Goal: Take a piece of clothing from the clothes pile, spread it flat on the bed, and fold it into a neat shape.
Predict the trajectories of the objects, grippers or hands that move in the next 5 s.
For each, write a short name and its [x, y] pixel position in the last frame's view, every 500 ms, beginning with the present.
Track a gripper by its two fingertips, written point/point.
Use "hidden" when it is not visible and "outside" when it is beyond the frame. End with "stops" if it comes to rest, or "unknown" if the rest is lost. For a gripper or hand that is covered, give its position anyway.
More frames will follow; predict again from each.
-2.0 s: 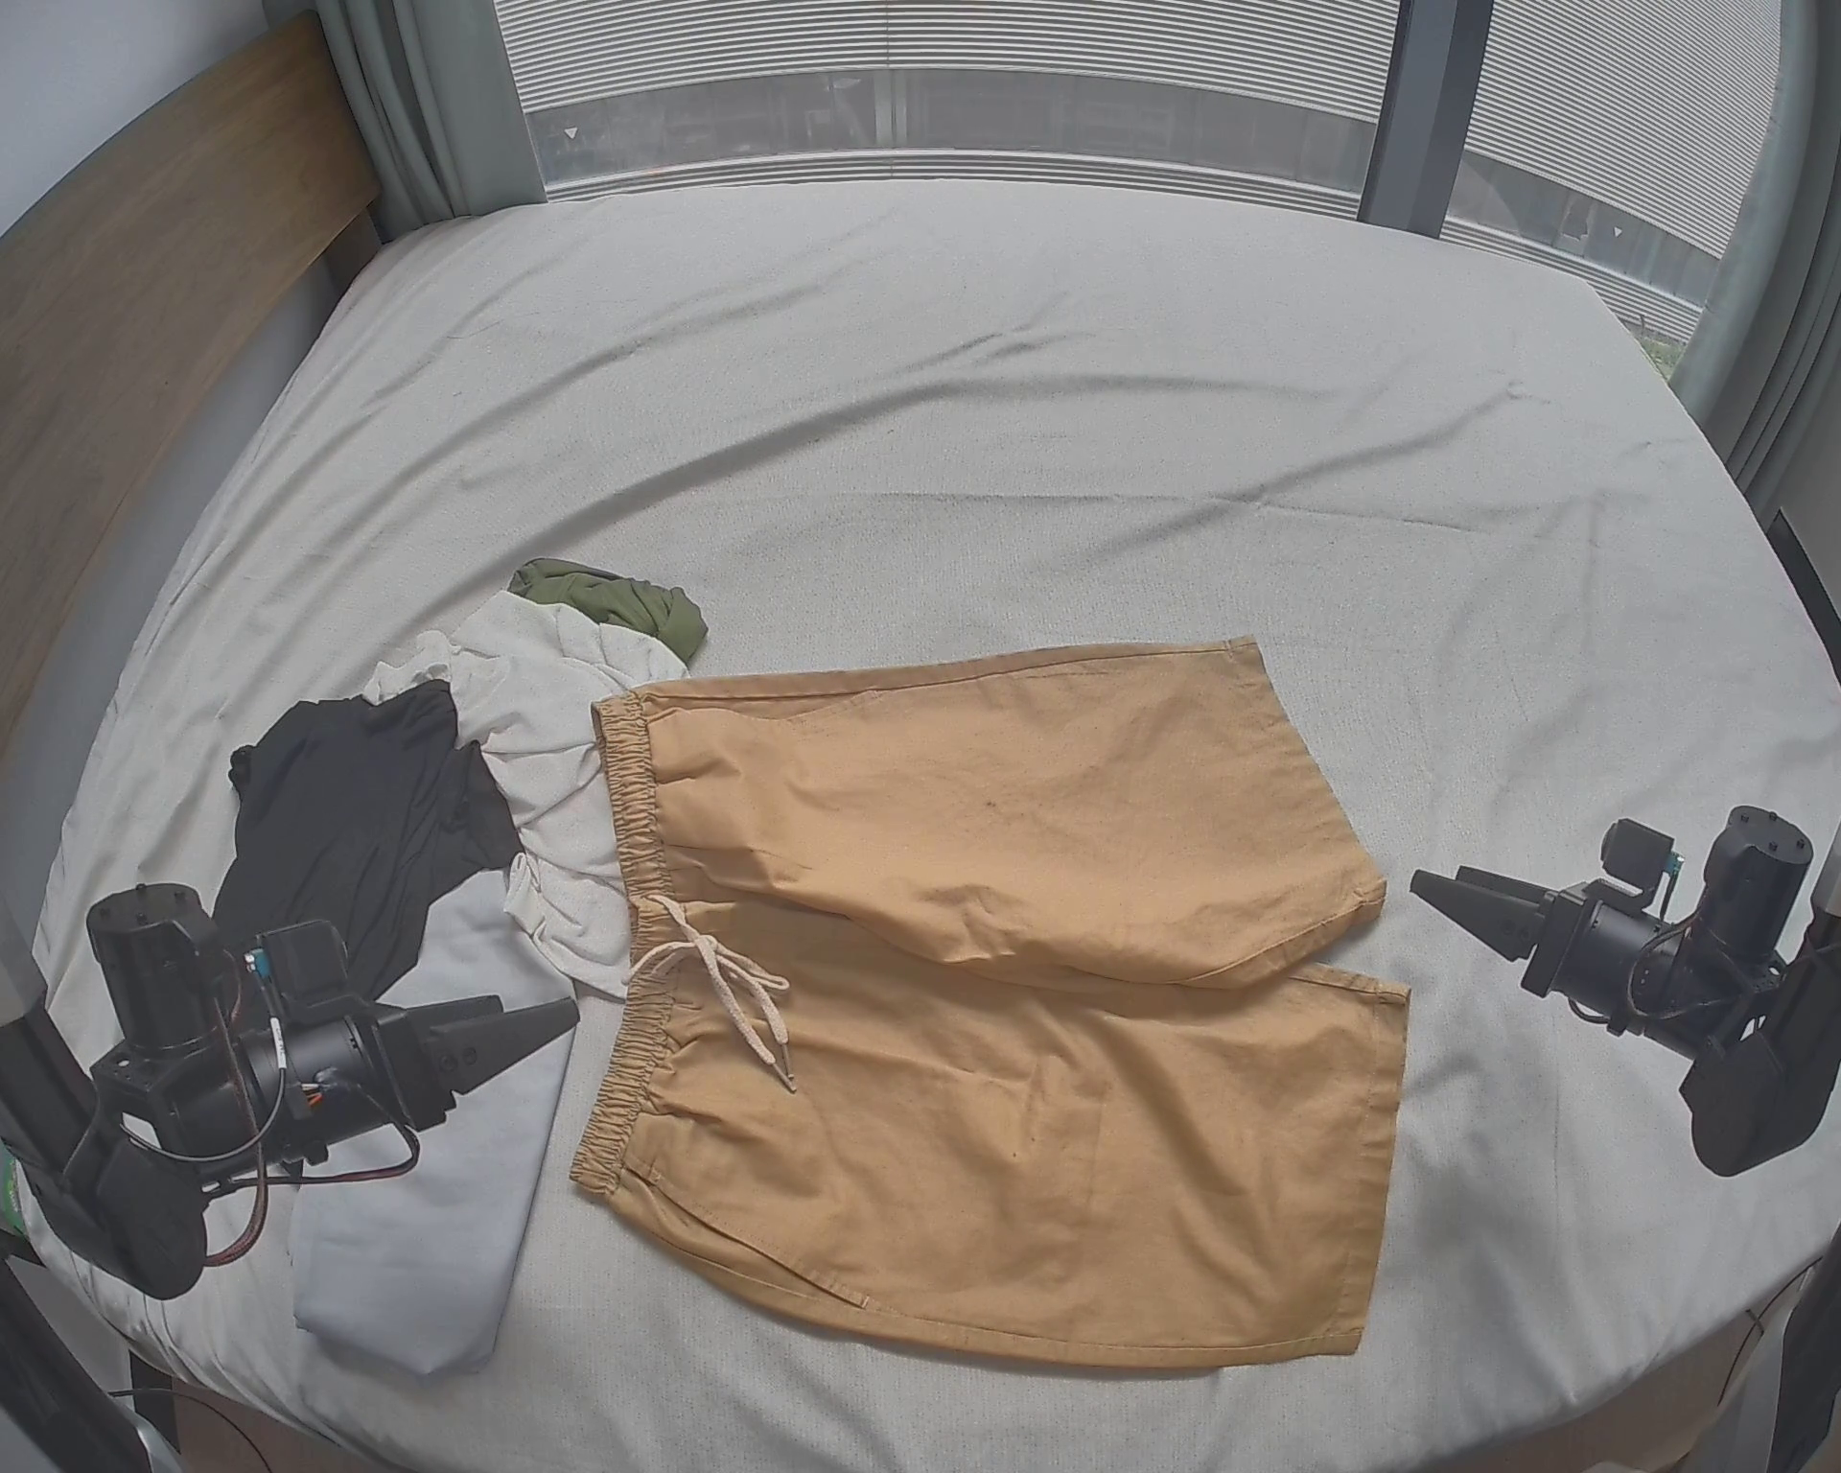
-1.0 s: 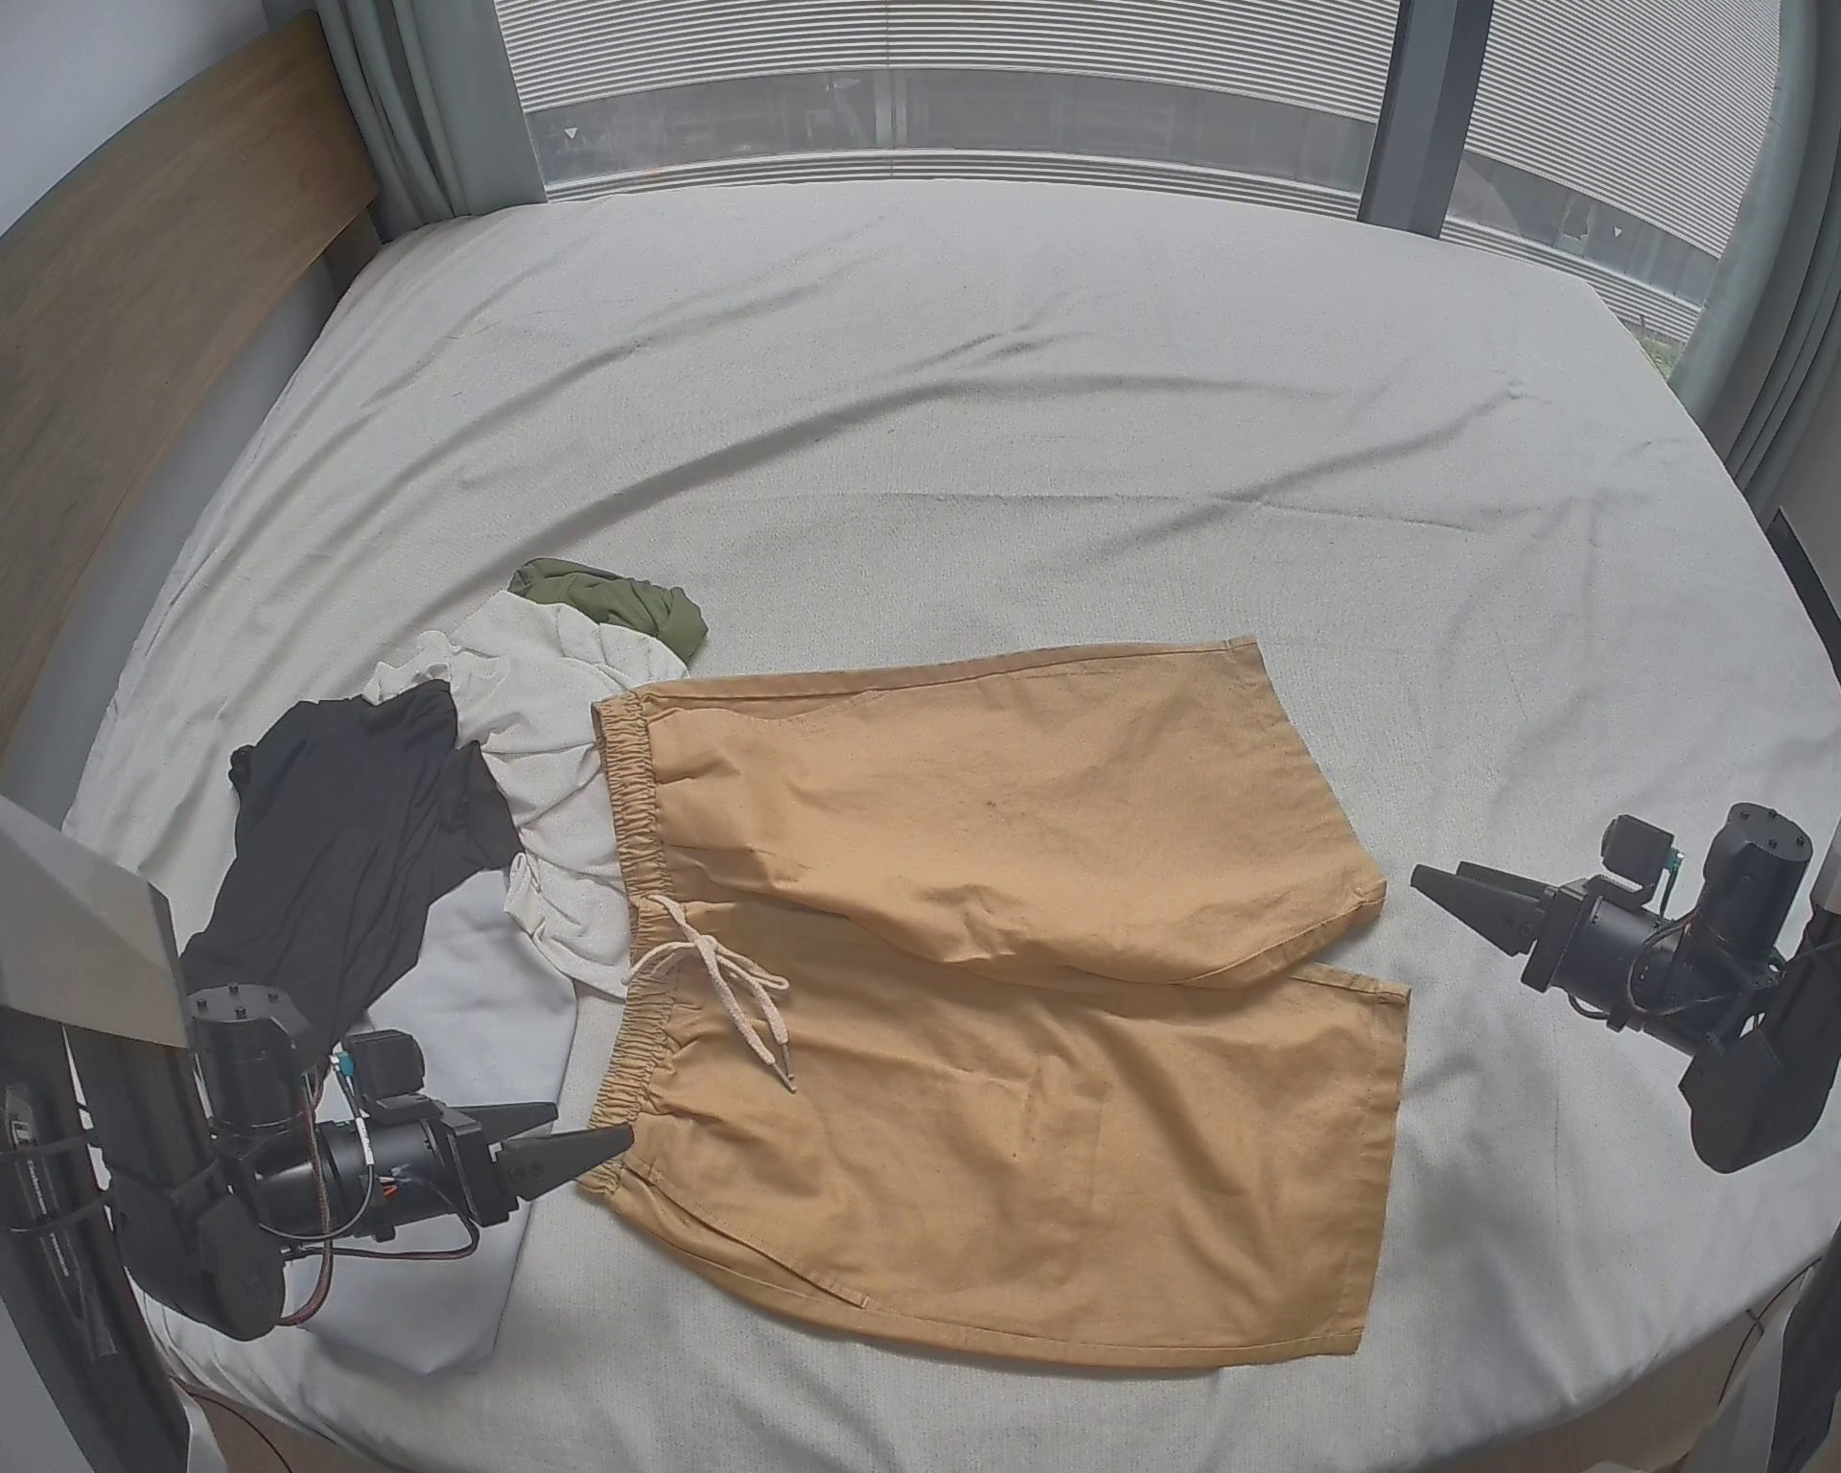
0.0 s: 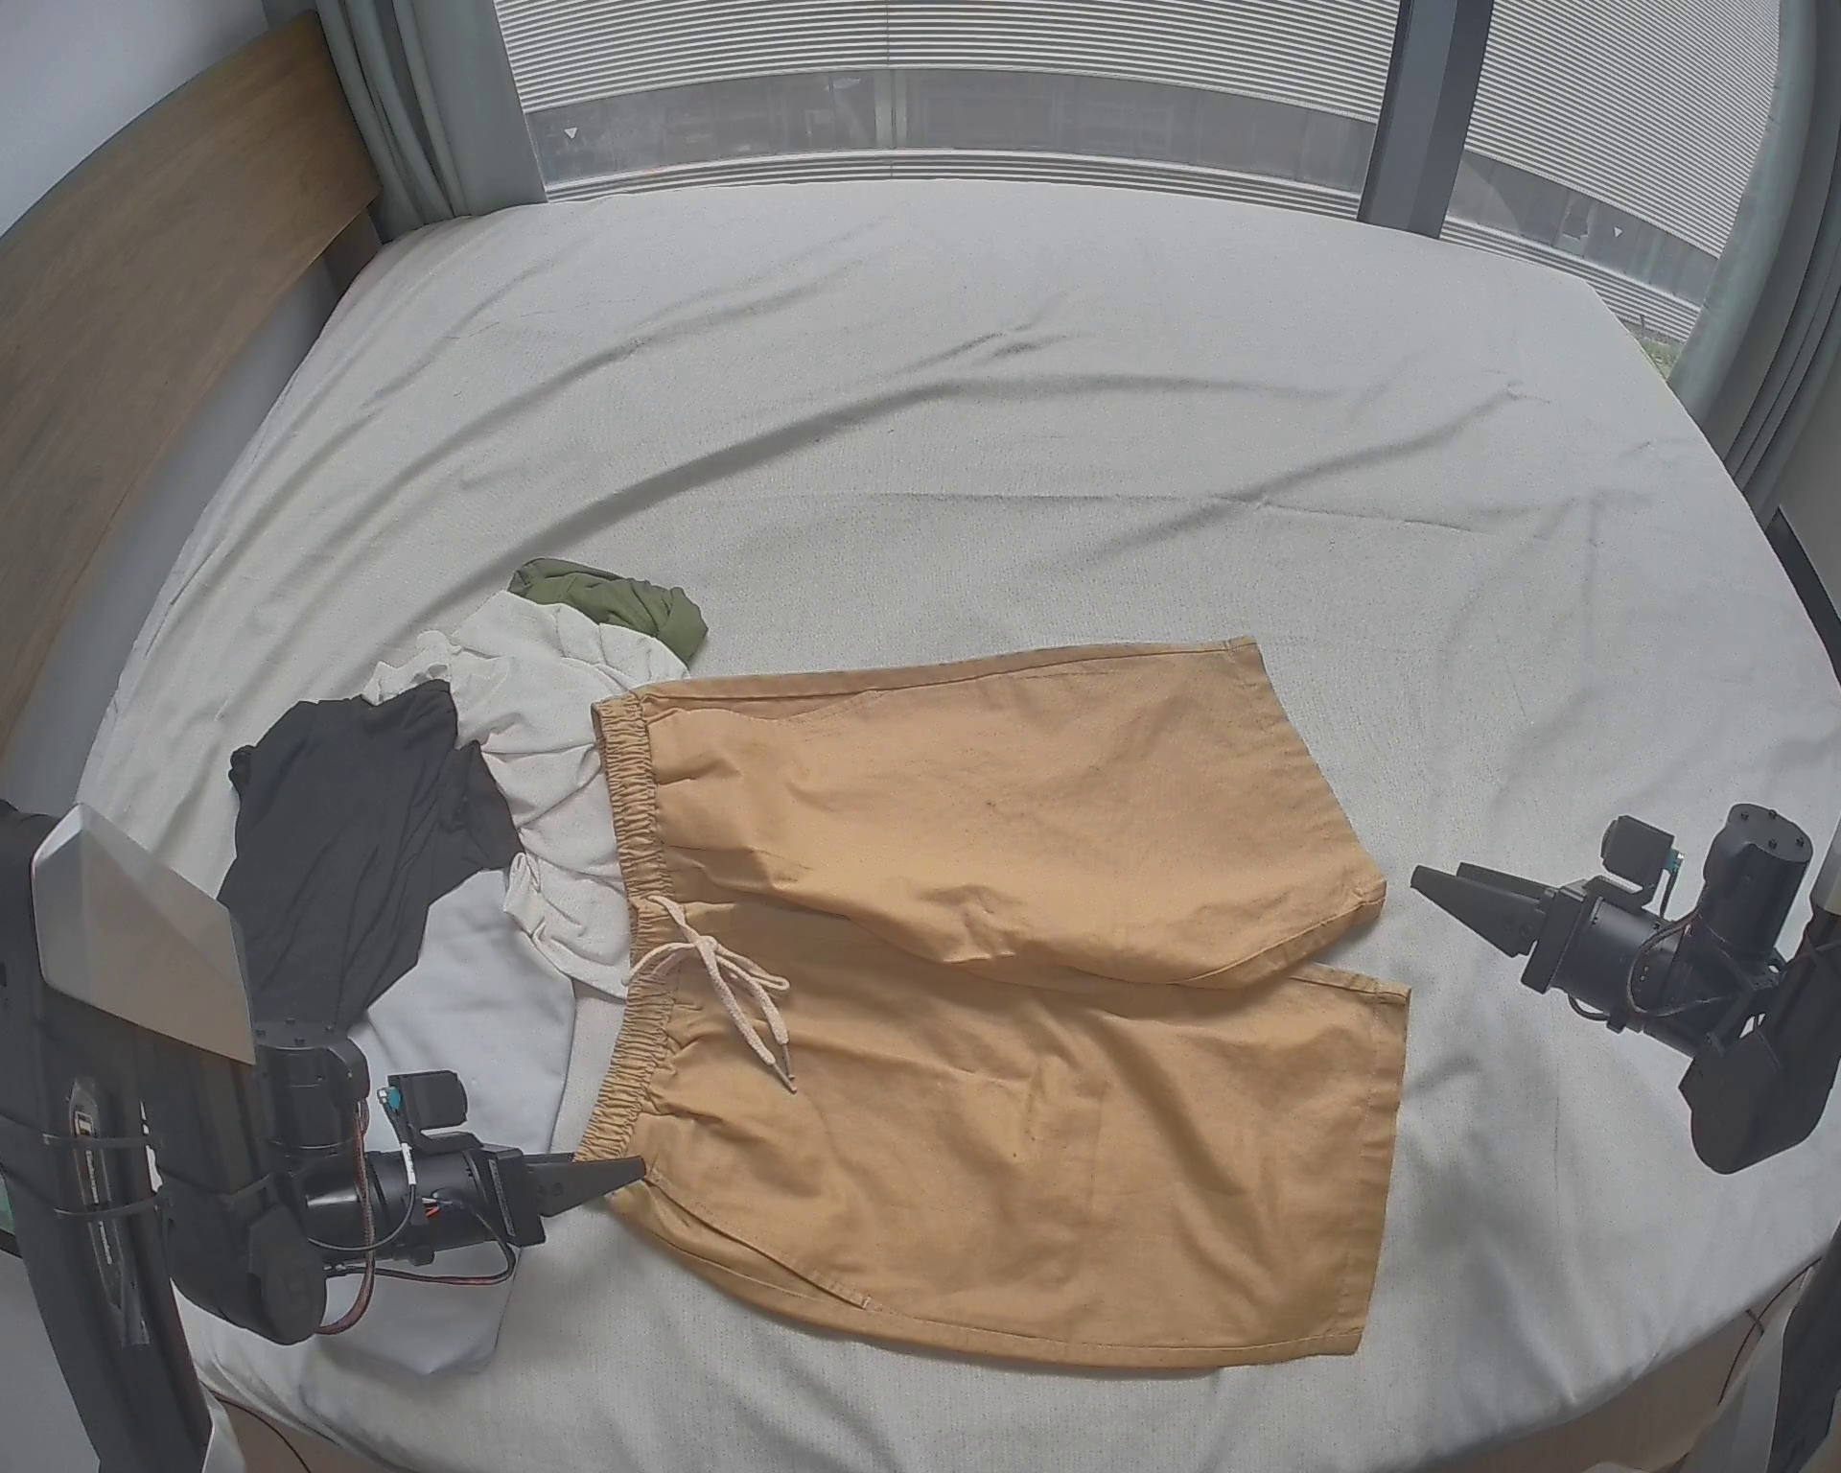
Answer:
tan drawstring shorts: [1001, 1001] [1001, 1001] [1001, 1001] [1001, 1001] [1001, 1001] [1001, 1001] [1001, 1001] [1002, 1015] [1004, 1032] [1007, 1049] [1003, 1023]
robot's left gripper: [606, 1161]/[633, 1165] [616, 1161]/[622, 1161] [618, 1156]/[623, 1157] [618, 1157]/[623, 1158] [617, 1158]/[622, 1159] [617, 1158]/[623, 1159] [617, 1159]/[623, 1160] [611, 1198]/[616, 1199] [605, 1256]/[611, 1258] [593, 1299]/[599, 1301] [600, 1206]/[605, 1208]
robot's right gripper: [1422, 867]/[1466, 862] [1404, 996]/[1454, 979] [1367, 1178]/[1424, 1146] [1338, 1303]/[1396, 1262] [1314, 1336]/[1373, 1295] [1291, 1361]/[1355, 1316] [1313, 1340]/[1317, 1337] [1330, 1354]/[1334, 1351] [1339, 1357]/[1342, 1354] [1349, 1368]/[1353, 1365] [1349, 1260]/[1352, 1257]

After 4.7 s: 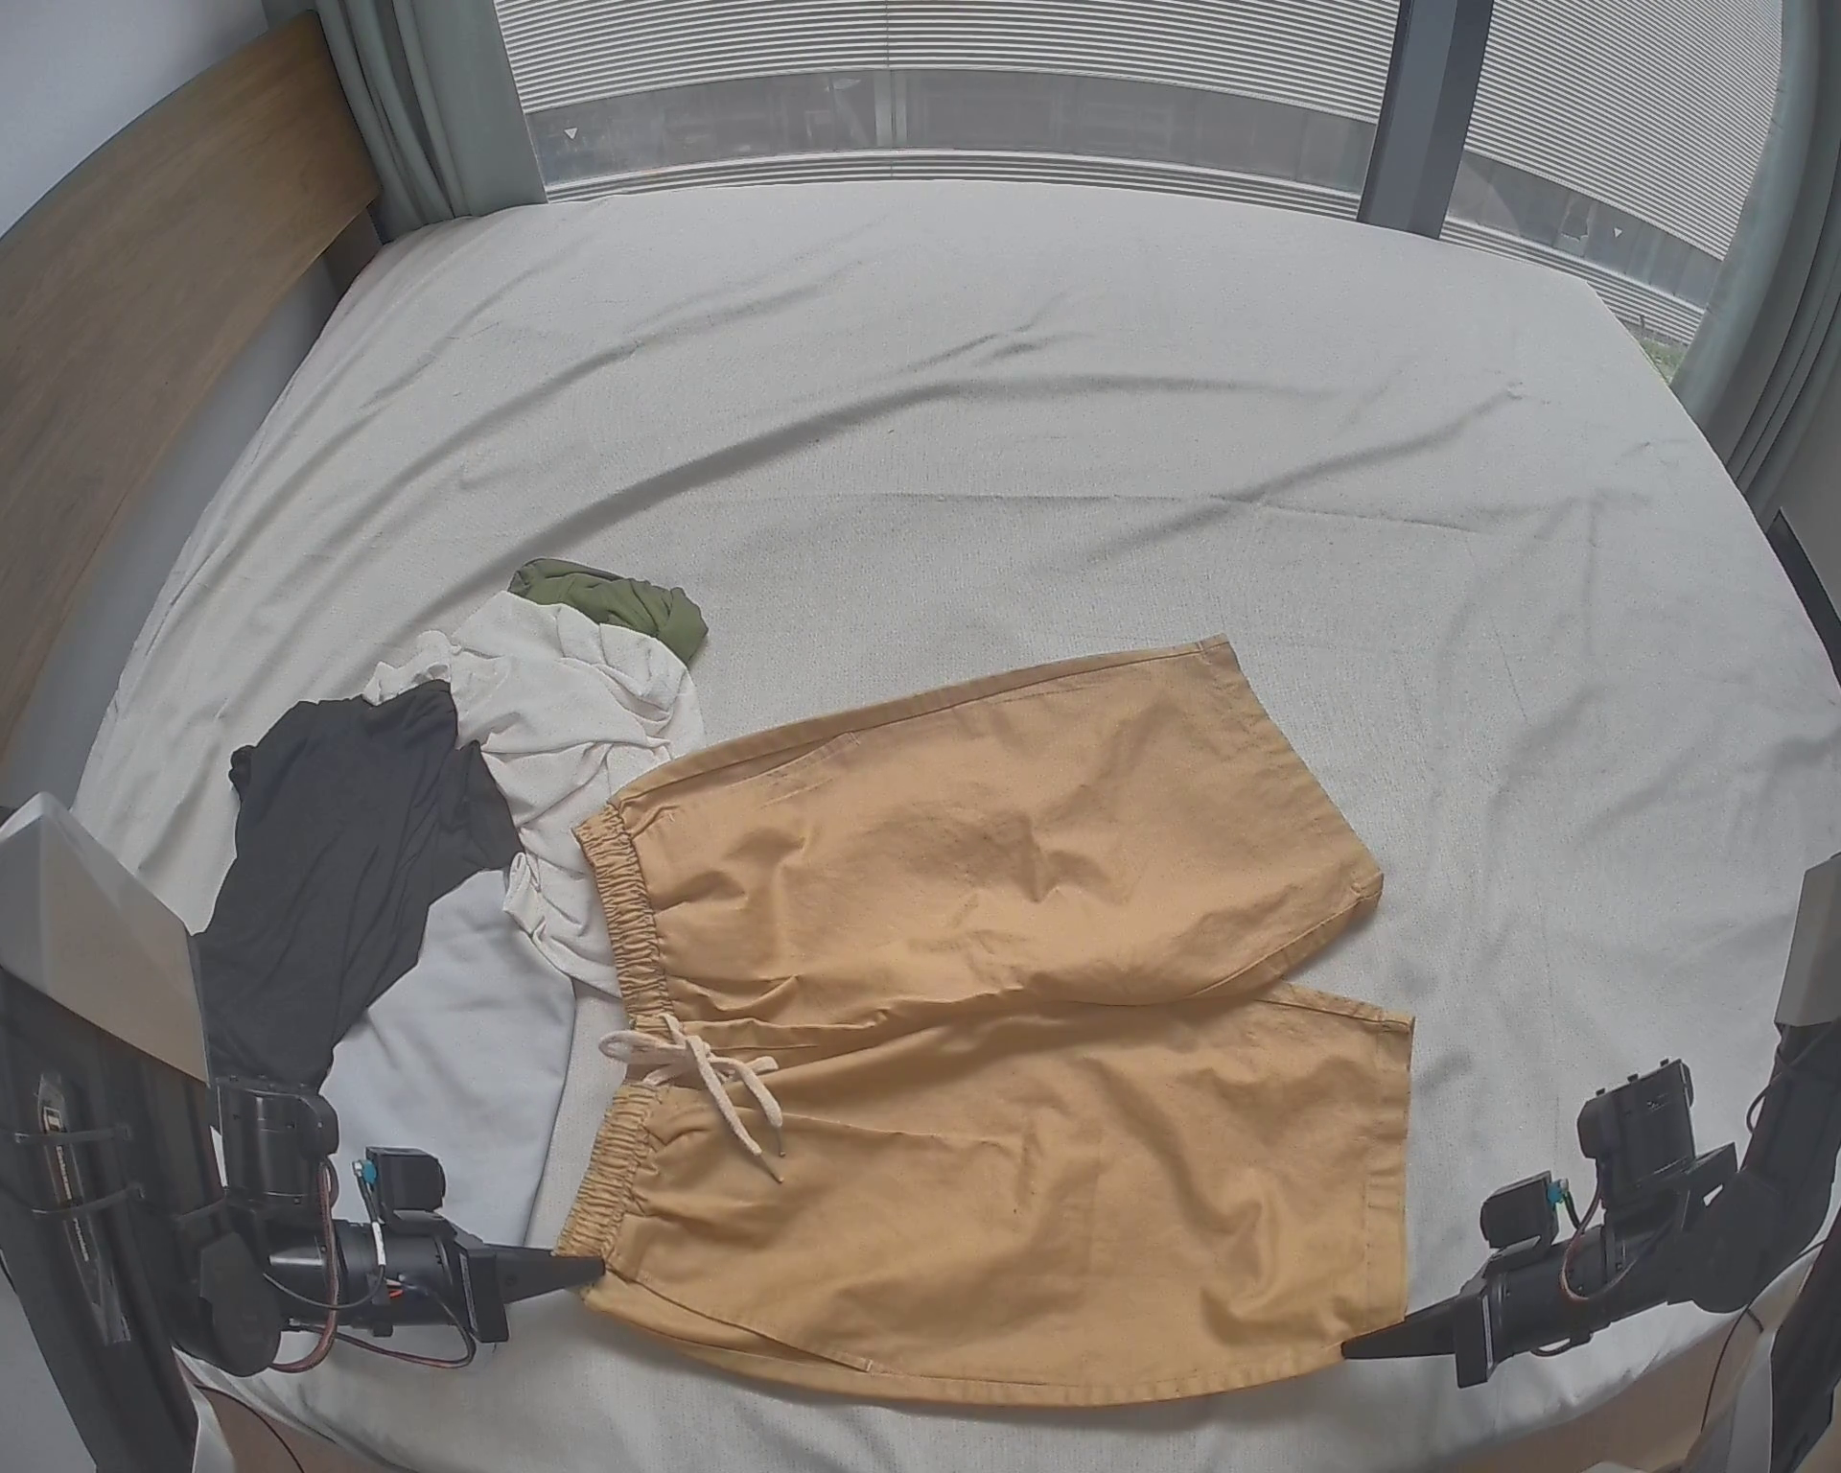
tan drawstring shorts: [1007, 1044] [1001, 1009] [1000, 985] [1005, 962] [1011, 935] [1017, 909] [1021, 892] [1024, 877] [1024, 854] stops
robot's left gripper: [591, 1253]/[597, 1255] [608, 1183]/[613, 1183] [622, 1120]/[626, 1120] [627, 1079]/[631, 1078] [608, 1029]/[612, 1028] [602, 996]/[606, 994] [597, 955]/[601, 953] [591, 925]/[595, 922] [578, 880]/[582, 876] [572, 854]/[575, 849] [580, 866]/[584, 861]
robot's right gripper: [1347, 1337]/[1350, 1334] [1351, 1207]/[1355, 1205] [1360, 1118]/[1363, 1116] [1352, 1066]/[1355, 1065] [1351, 955]/[1353, 955] [1368, 810]/[1370, 811] [1369, 732]/[1370, 734] [1358, 685]/[1360, 687] [1340, 623]/[1341, 625] [1300, 596]/[1303, 598] [1262, 596]/[1264, 599]

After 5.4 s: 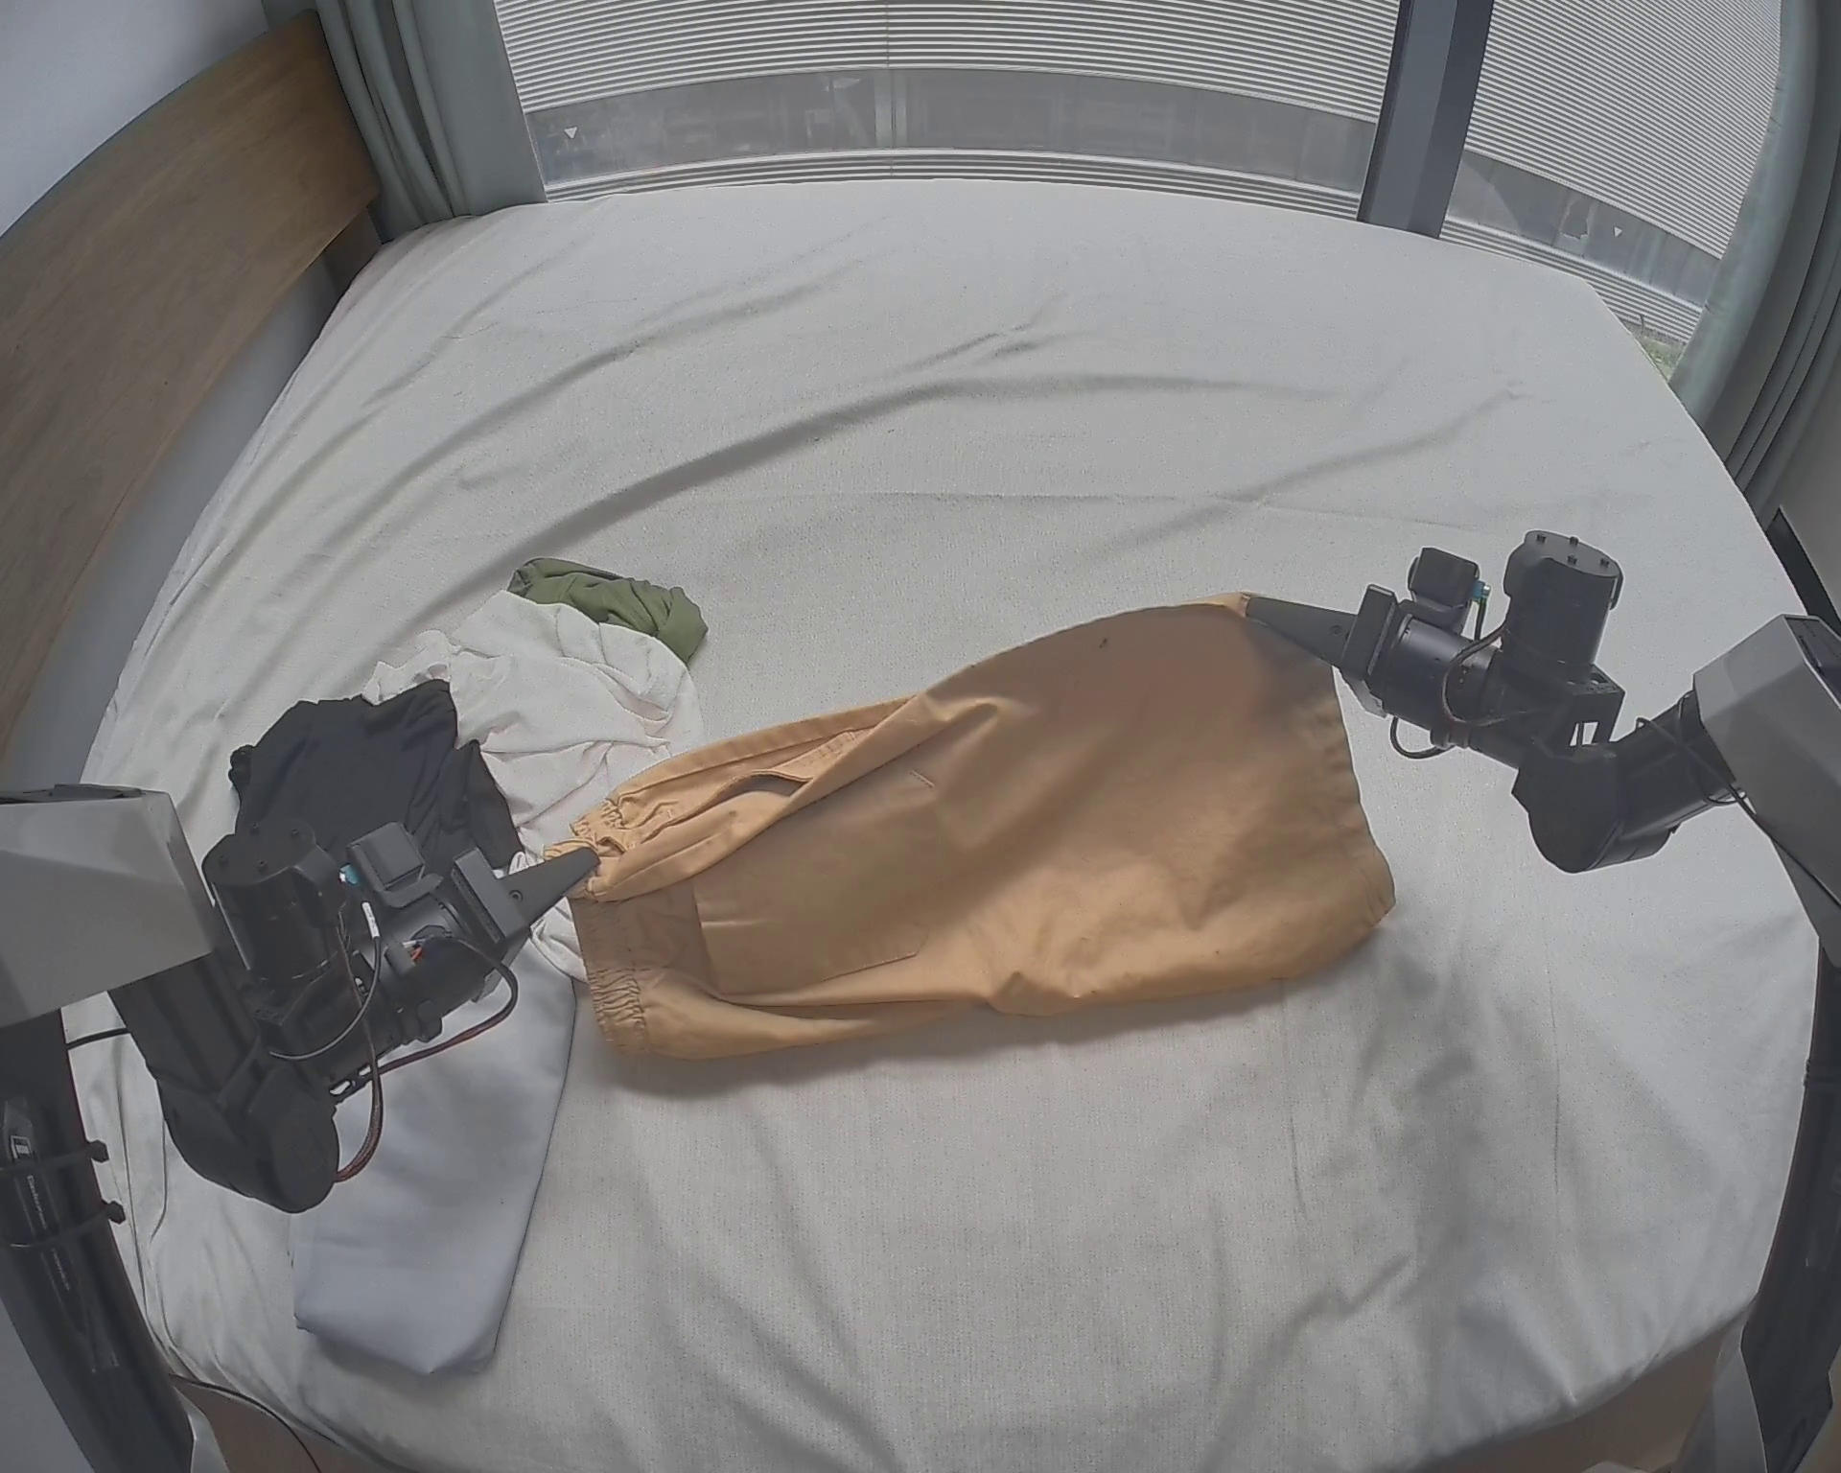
tan drawstring shorts: [1021, 849] [1006, 849] [981, 857] stops
robot's left gripper: [579, 856]/[583, 851] [572, 853]/[584, 836] [551, 855]/[600, 789] [553, 842]/[603, 775] [558, 846]/[616, 798] [569, 868]/[646, 850] [572, 879]/[650, 864] stops
robot's right gripper: [1254, 599]/[1257, 602] [1251, 605]/[1254, 608] [1237, 582]/[1284, 625] [1294, 678]/[1337, 715] [1349, 796]/[1385, 820] [1363, 847]/[1405, 868] [1330, 925]/[1378, 947] [1274, 922]/[1328, 943] [1214, 890]/[1274, 914] [1210, 900]/[1242, 914] [1236, 937]/[1241, 939]

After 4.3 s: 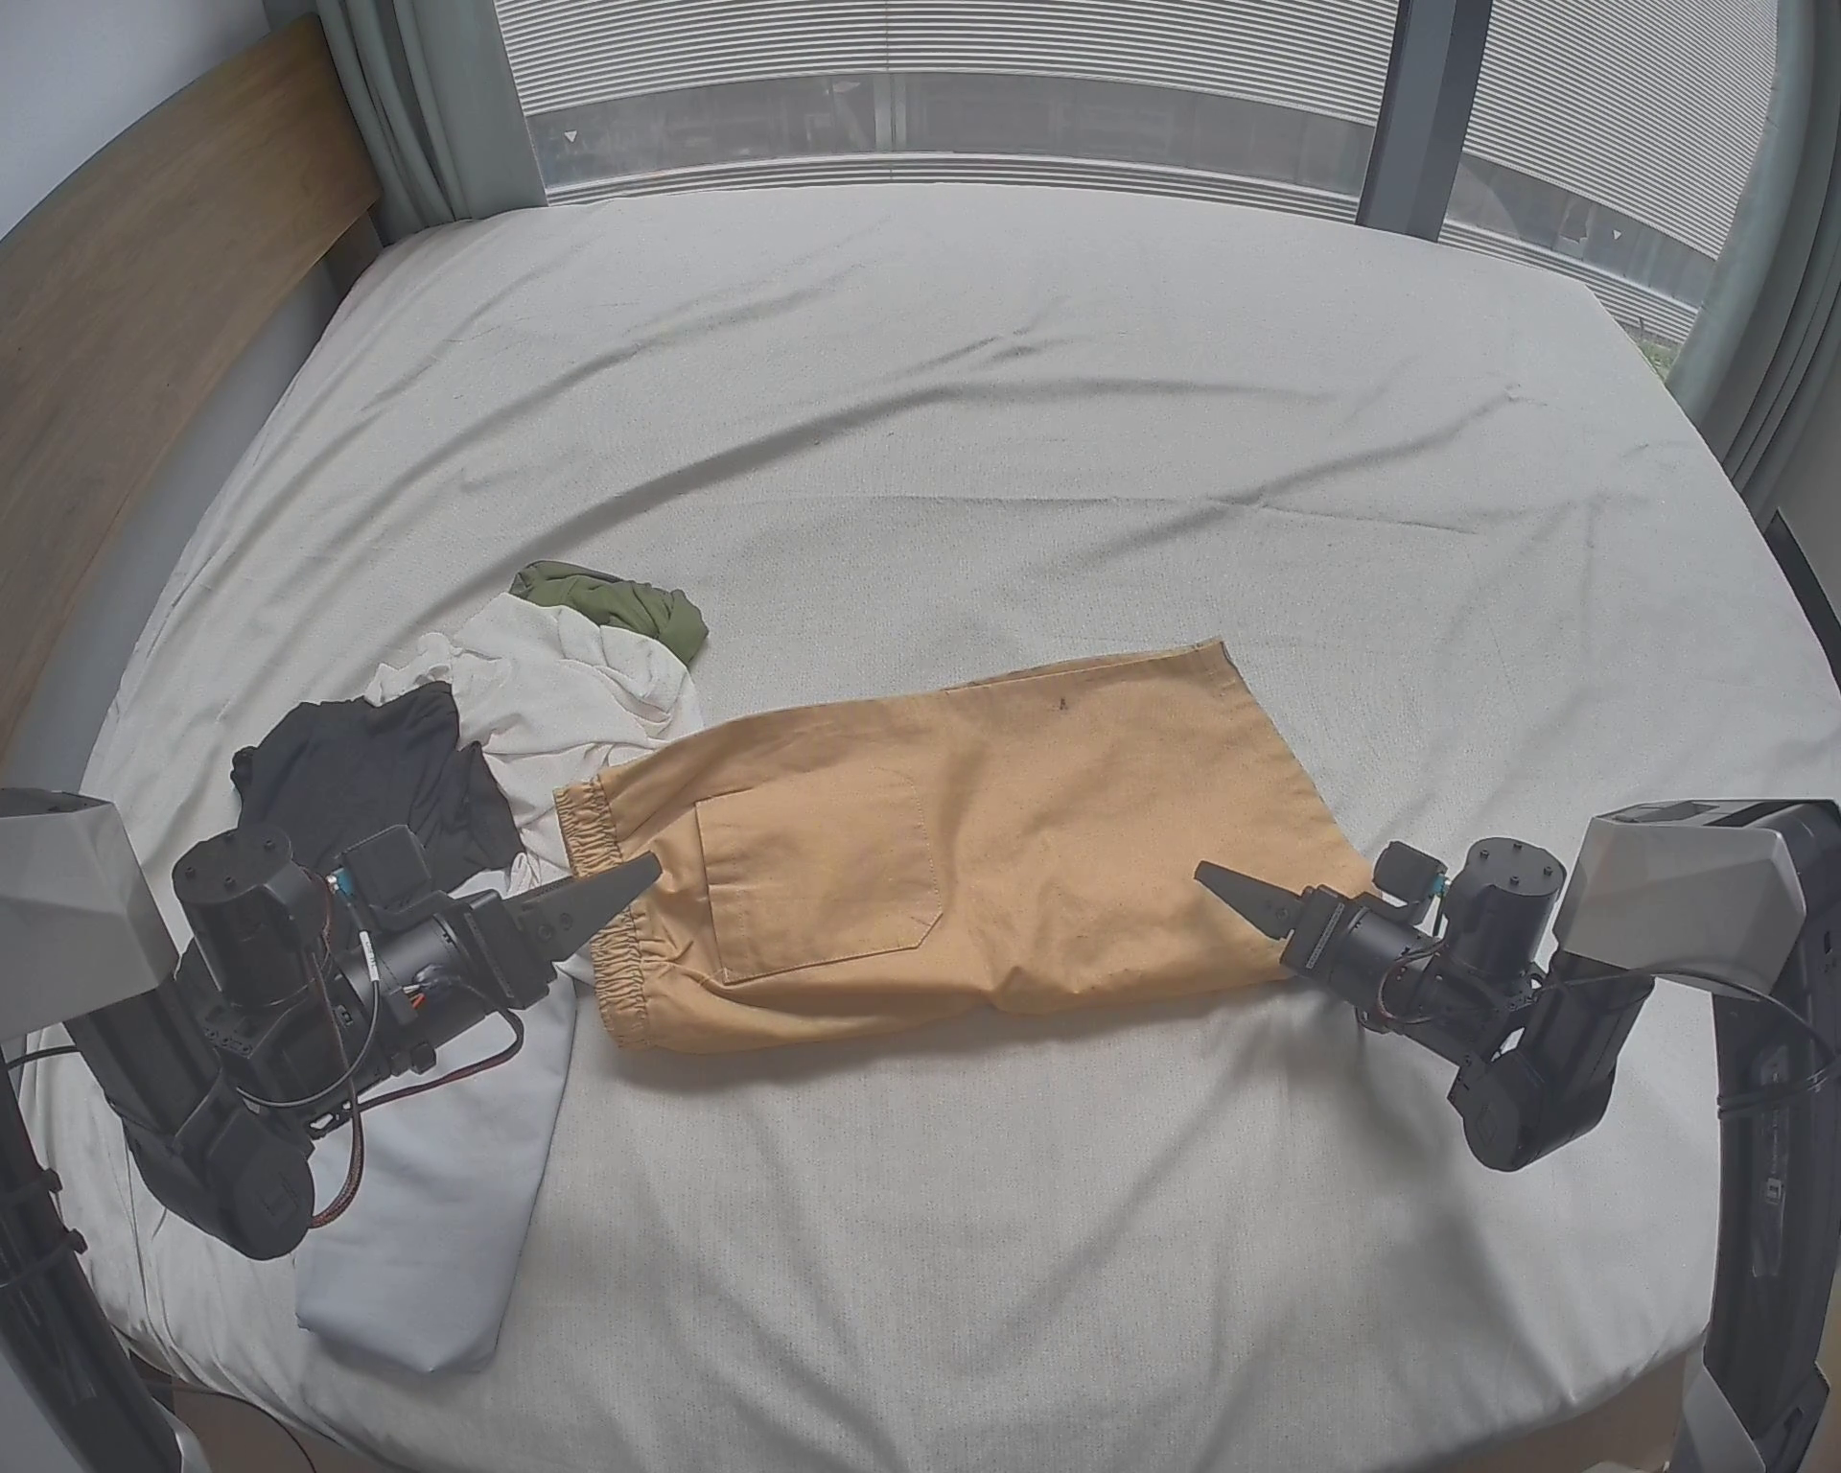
tan drawstring shorts: [981, 857] [988, 863] [994, 868] [998, 873] [998, 875] [998, 875] [998, 875] [1013, 877] [1050, 909] [1102, 955] [1111, 974]
robot's right gripper: [1197, 884]/[1259, 910] [1227, 925]/[1232, 927] [1255, 934]/[1260, 936] [1257, 919]/[1272, 923] [1244, 848]/[1317, 879] [1270, 853]/[1283, 861] [1289, 869]/[1300, 875] [1318, 880]/[1330, 885] [1368, 940]/[1381, 945] [1423, 1007]/[1436, 1010] [1438, 1045]/[1452, 1047]

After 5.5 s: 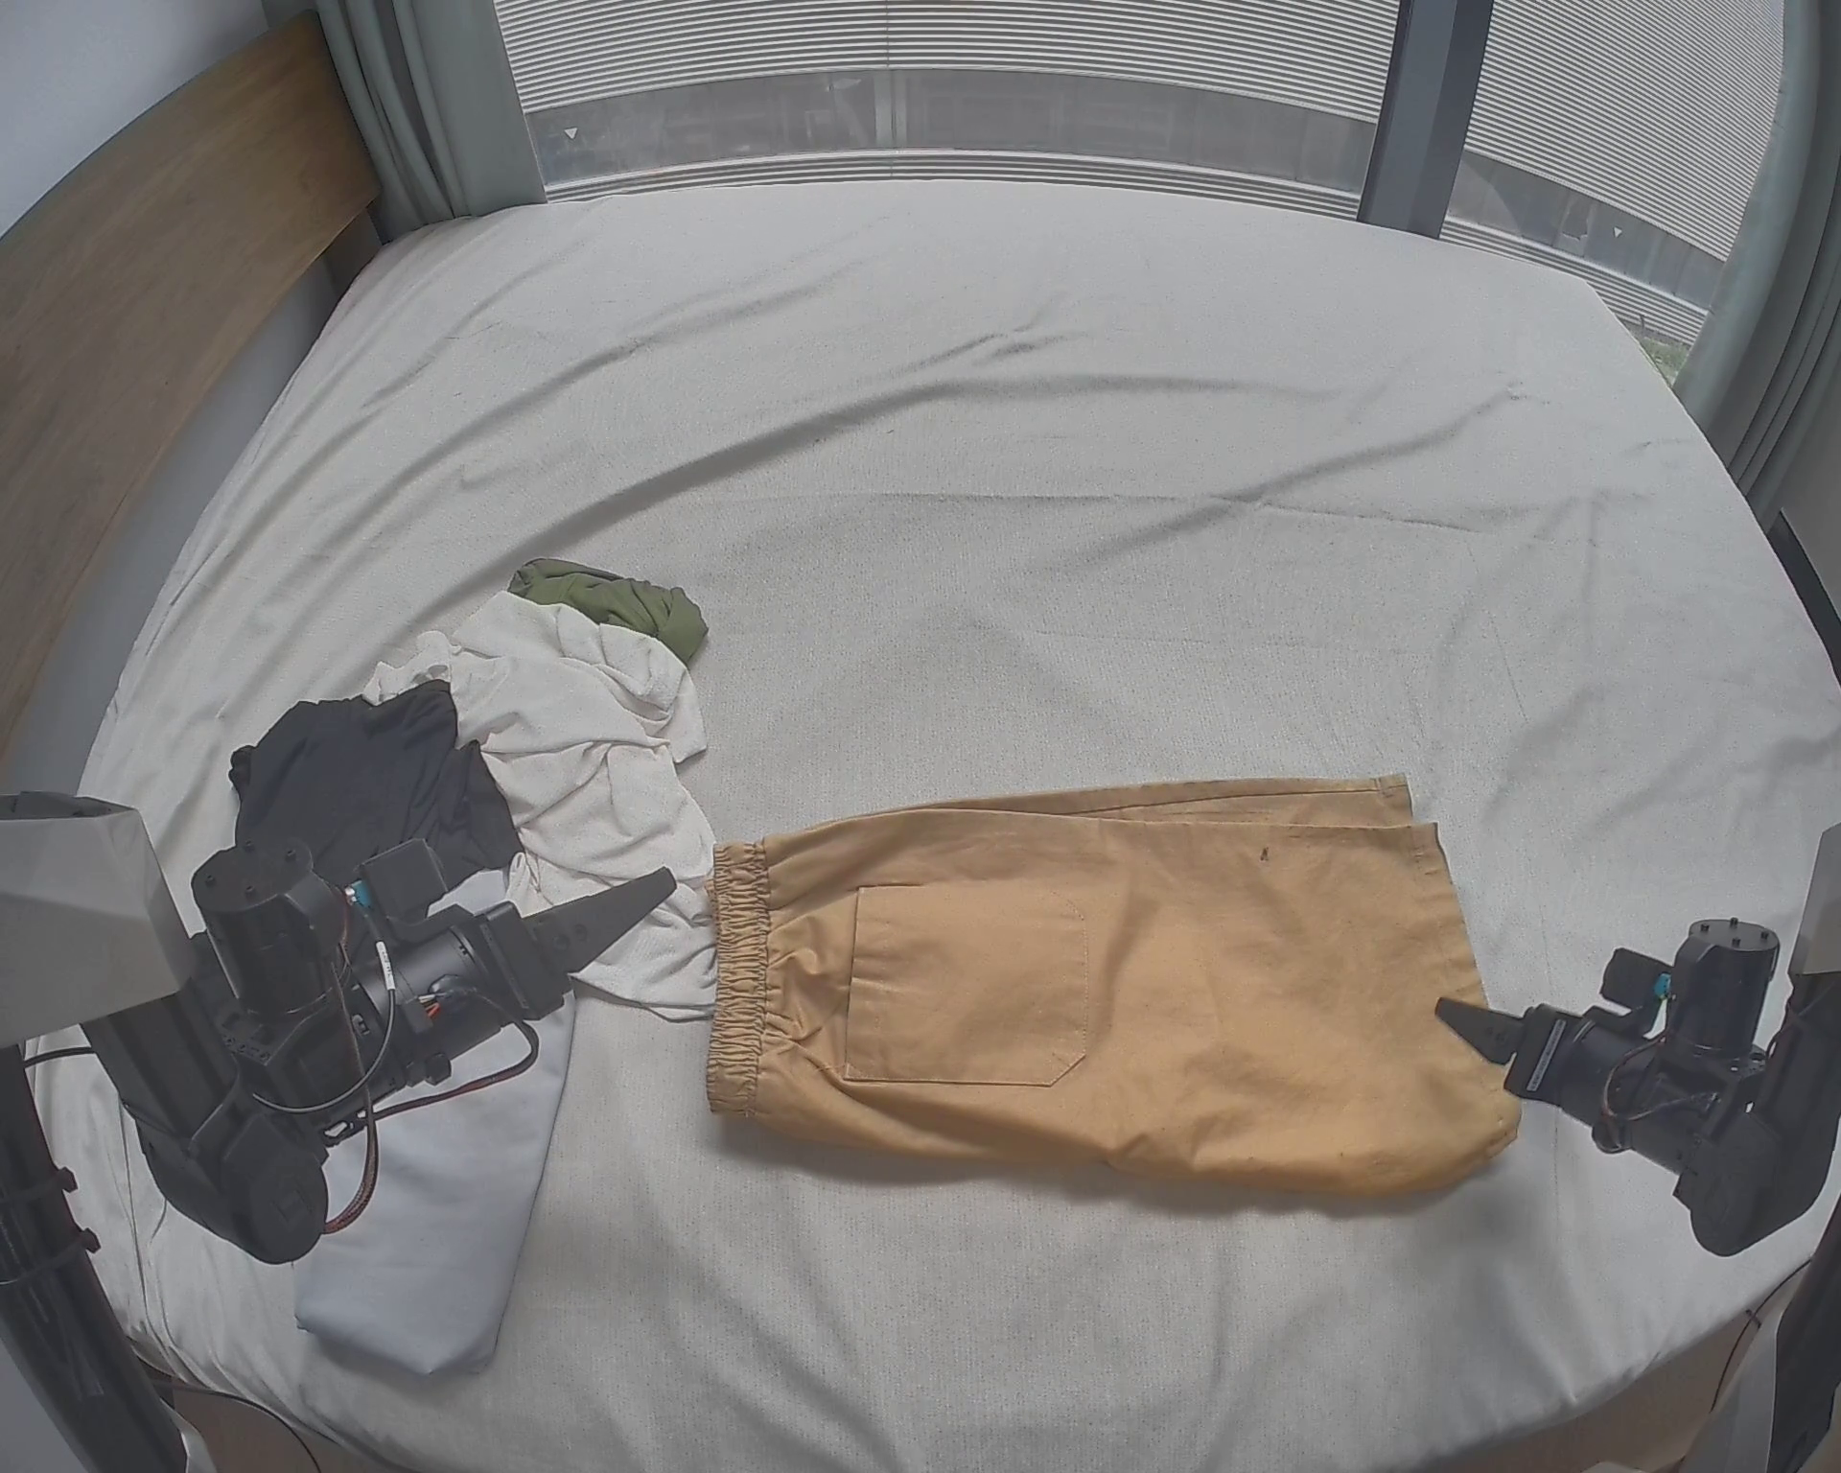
robot's left gripper: [589, 900]/[665, 879] [590, 899]/[666, 878] [590, 899]/[666, 878] [592, 904]/[669, 883] [594, 910]/[671, 889] [601, 921]/[678, 901] [604, 932]/[681, 912] [640, 989]/[721, 974] [685, 1023]/[771, 1013] [715, 1042]/[801, 1033] [771, 1011]/[850, 982]
robot's right gripper: [1457, 982]/[1536, 1005] [1460, 816]/[1533, 843] [1399, 758]/[1473, 786] [1392, 802]/[1448, 821] [1420, 804]/[1425, 806] [1421, 752]/[1426, 754] [1404, 744]/[1423, 751] [1406, 686]/[1477, 721] [1420, 644]/[1489, 684] stops

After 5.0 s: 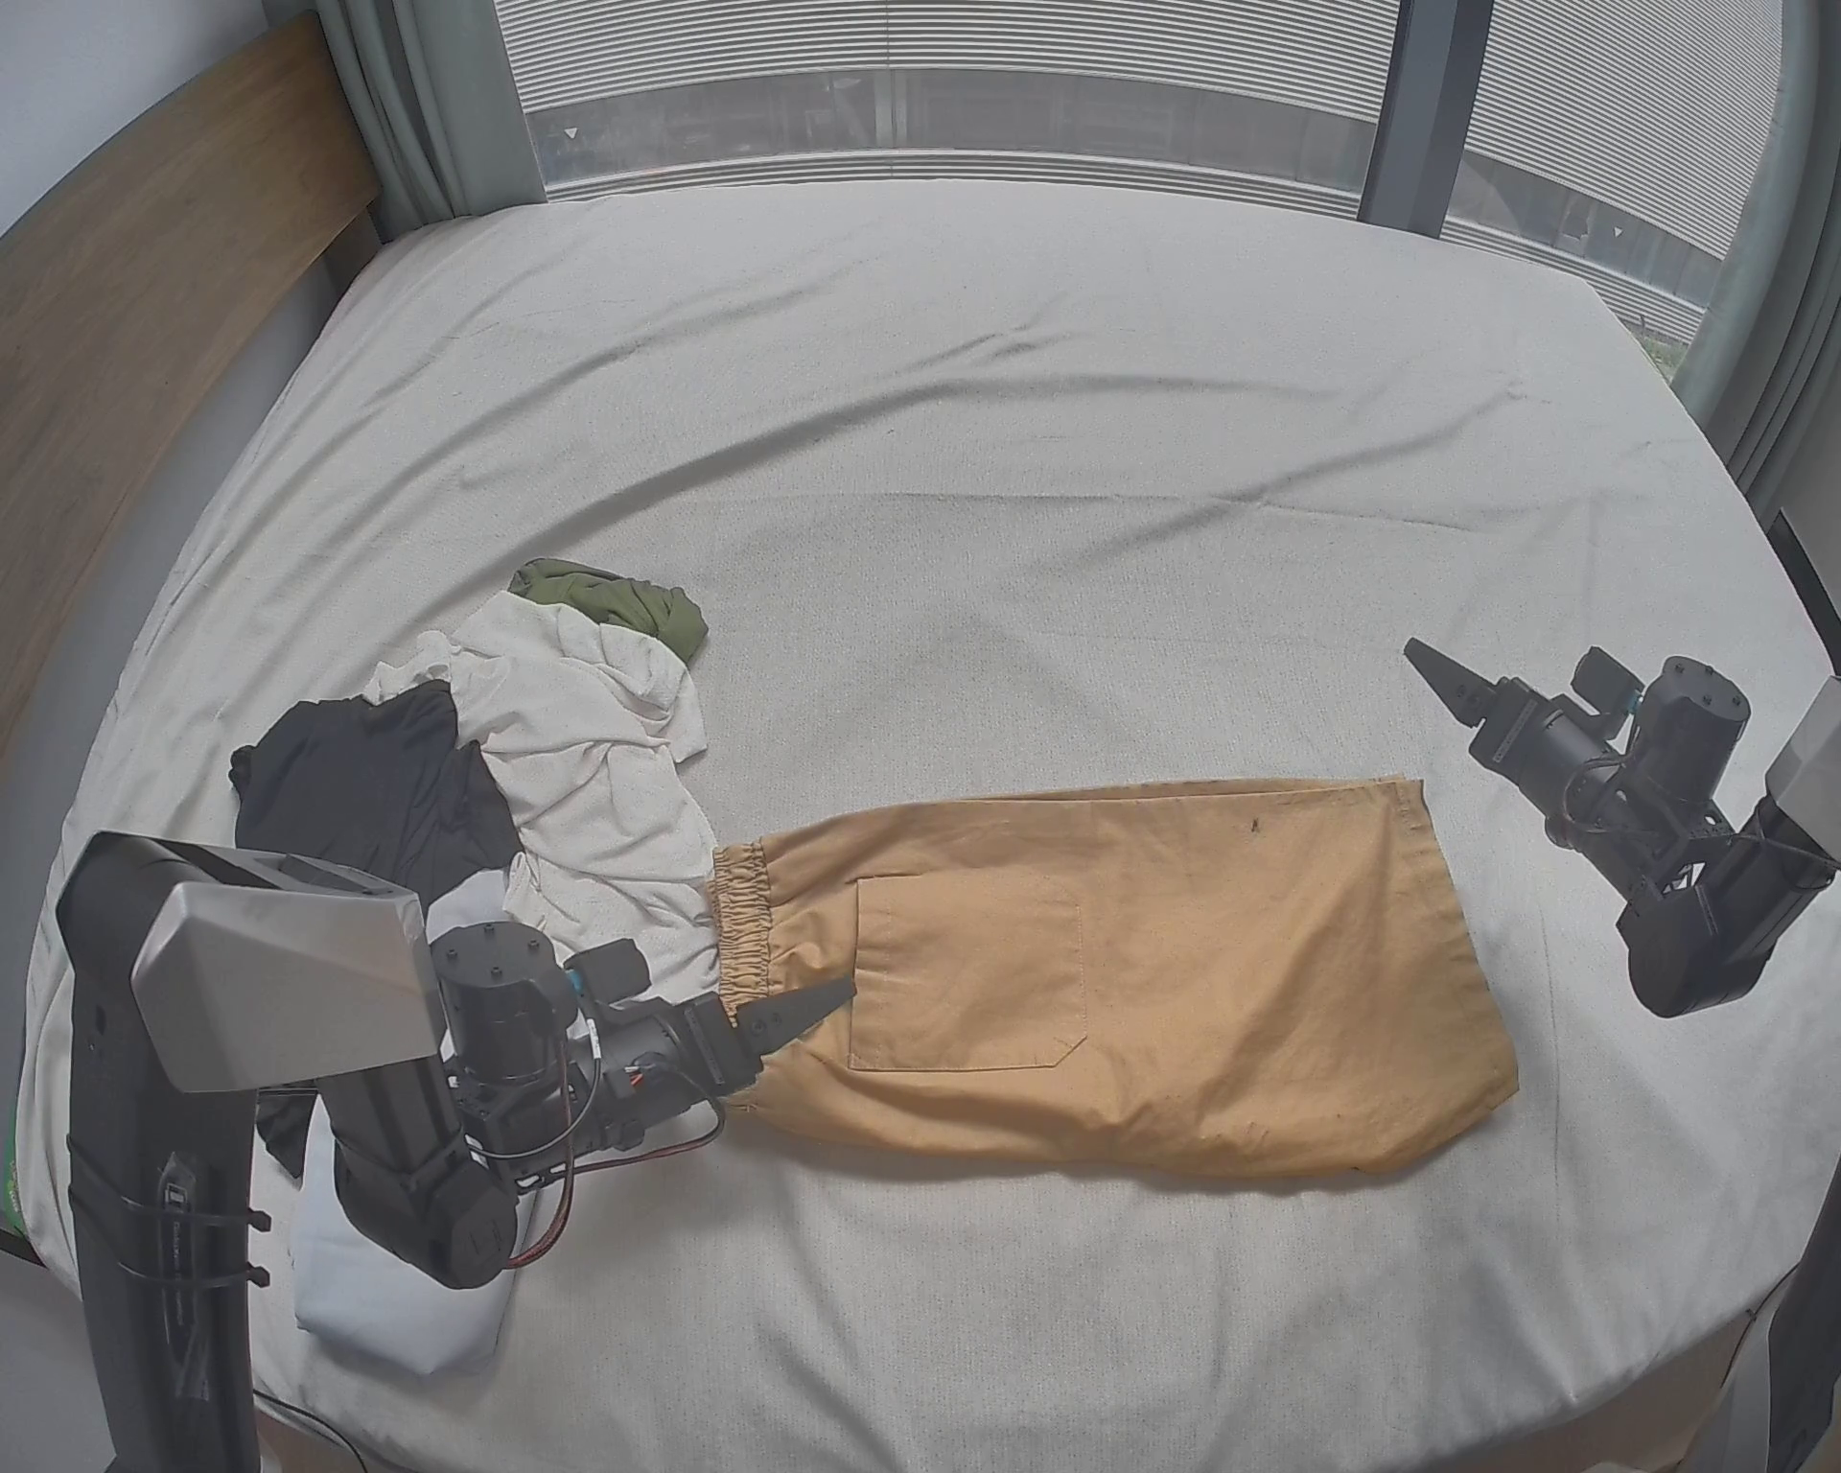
tan drawstring shorts: [1119, 981] [1119, 981] [1080, 994] [1040, 1008] [1001, 1021] [1053, 1016] [1089, 1014] [1121, 1007] [1145, 993] [1194, 984] [1217, 995]
robot's left gripper: [771, 1011]/[850, 982] [812, 987]/[833, 977] [783, 1005]/[795, 998] [699, 1025]/[710, 1018] [664, 1011]/[674, 1003] [808, 956]/[821, 950] [938, 935]/[952, 931] [1007, 918]/[1022, 913] [1101, 882]/[1116, 874] [1210, 849]/[1227, 839] [1304, 921]/[1322, 914]
robot's right gripper: [1416, 639]/[1485, 679] [1414, 643]/[1483, 682] [1409, 659]/[1478, 697] [1388, 702]/[1457, 737] [1369, 717]/[1439, 750] [1358, 726]/[1429, 758] [1360, 717]/[1431, 749] [1360, 717]/[1431, 749] [1355, 719]/[1426, 750] [1356, 714]/[1427, 745] [1364, 701]/[1434, 733]

